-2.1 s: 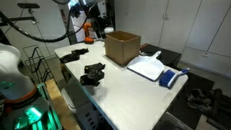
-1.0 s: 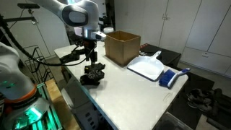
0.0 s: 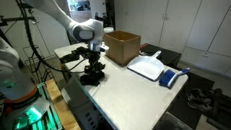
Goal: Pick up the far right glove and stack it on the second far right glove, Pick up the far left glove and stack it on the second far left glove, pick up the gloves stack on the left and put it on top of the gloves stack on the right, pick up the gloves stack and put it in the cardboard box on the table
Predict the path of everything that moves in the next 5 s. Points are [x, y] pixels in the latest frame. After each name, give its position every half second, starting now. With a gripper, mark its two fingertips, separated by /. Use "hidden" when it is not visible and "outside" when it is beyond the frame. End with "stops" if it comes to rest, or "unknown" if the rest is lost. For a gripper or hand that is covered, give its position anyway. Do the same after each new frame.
black glove with grey pattern: [92, 78] [92, 78] [92, 76] [90, 72] [89, 67] [89, 63] [88, 59] [88, 59] [89, 63] [92, 66] [92, 67]
gripper: [96, 75]/[91, 69] [97, 75]/[94, 72] [96, 73]/[96, 72] [94, 67]/[94, 67] [95, 56]/[94, 56] [93, 58]/[93, 58] [91, 55]/[91, 55] [91, 57]/[90, 57] [90, 60]/[90, 60] [94, 61]/[94, 61] [98, 61]/[96, 60]

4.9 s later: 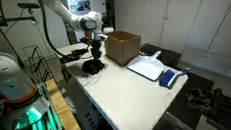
black glove: [80, 52] [80, 52] [80, 52] [80, 52] [80, 52] [80, 52] [79, 52] [77, 51] [75, 49] [70, 46] [67, 48]
gripper: [97, 62]/[95, 61] [99, 57]/[94, 54] [99, 56]/[93, 53] [89, 50]/[83, 46] [87, 50]/[82, 46] [86, 51]/[82, 47] [84, 51]/[83, 49] [83, 50]/[83, 50] [80, 46]/[80, 46] [73, 40]/[73, 40] [70, 42]/[70, 41]

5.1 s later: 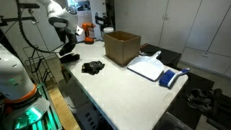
black glove: [67, 49] [68, 55] [68, 56] [67, 56] [67, 56] [66, 57] [66, 57] [66, 57] [66, 57] [67, 56] [69, 52]
gripper: [70, 43]/[70, 42] [74, 50]/[74, 50] [75, 56]/[75, 54] [74, 60]/[73, 54] [73, 61]/[70, 53] [72, 58]/[68, 51] [70, 59]/[66, 52] [70, 62]/[67, 55] [72, 61]/[70, 56] [72, 59]/[72, 57] [74, 53]/[74, 52]

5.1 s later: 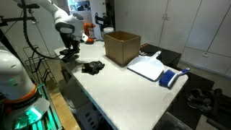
black glove: [69, 51] [73, 48] [74, 47] [79, 46] [85, 49] [88, 55] [90, 61] [91, 62] stops
black glove: [70, 55] [75, 51] [77, 51] [81, 50] [84, 53] [87, 59] [89, 64] [89, 65] stops
gripper: [75, 52]/[74, 51] [78, 47]/[77, 45] [79, 47]/[78, 45] [82, 46]/[82, 44] [89, 49]/[89, 47] [91, 57]/[92, 55] [95, 65]/[95, 62] [97, 69]/[97, 61] [98, 70]/[97, 61] [99, 72]/[97, 62] [99, 72]/[95, 63]

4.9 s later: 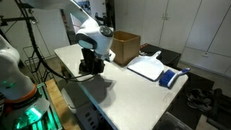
black glove with grey pattern: [93, 67] [92, 67] [92, 66] [92, 64] [92, 54] [93, 46] [97, 36] [107, 21] hidden hidden hidden
black glove with yellow tag: [93, 68] [93, 68] [92, 67] [92, 65] [92, 56] [93, 48] [97, 38] [107, 23] hidden hidden hidden
black glove: [91, 62] [91, 62] [91, 61] [91, 60] [90, 51] [90, 43] [95, 33] [105, 18] hidden hidden hidden
black glove: [89, 66] [89, 66] [89, 65] [89, 64] [90, 55] [91, 47] [96, 37] [106, 22] hidden hidden hidden
gripper: [98, 72]/[95, 62] [101, 71]/[96, 62] [99, 68]/[97, 63] [97, 62]/[96, 60] [95, 50]/[94, 48] [95, 46]/[94, 44] [101, 30]/[100, 27] [115, 15]/[115, 12] [125, 21]/[125, 19] [127, 27]/[127, 20] [127, 23]/[127, 10]

